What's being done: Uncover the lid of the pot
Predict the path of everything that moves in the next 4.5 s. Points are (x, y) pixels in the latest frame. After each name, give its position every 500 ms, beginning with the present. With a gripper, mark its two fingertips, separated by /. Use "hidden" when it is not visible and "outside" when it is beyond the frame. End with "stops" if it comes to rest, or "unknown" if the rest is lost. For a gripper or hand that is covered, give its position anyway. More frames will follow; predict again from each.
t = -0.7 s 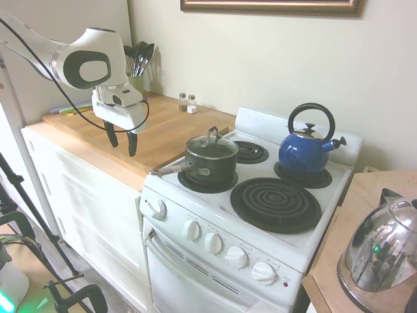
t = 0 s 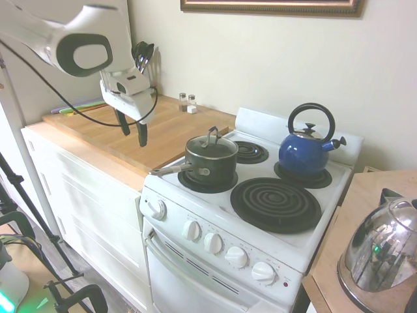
glass pot lid: (212, 145) (212, 145) (212, 145) (212, 145) (213, 145) (211, 137) (195, 116) (167, 107) (171, 123) (173, 129)
robot gripper: (127, 134)/(143, 145) (156, 134)/(171, 143) (186, 134)/(199, 141) (209, 134)/(221, 139) (211, 136)/(217, 139) (208, 128)/(212, 130) (191, 106)/(195, 108) (165, 100)/(168, 101) (169, 117)/(173, 118) (169, 124)/(173, 125)

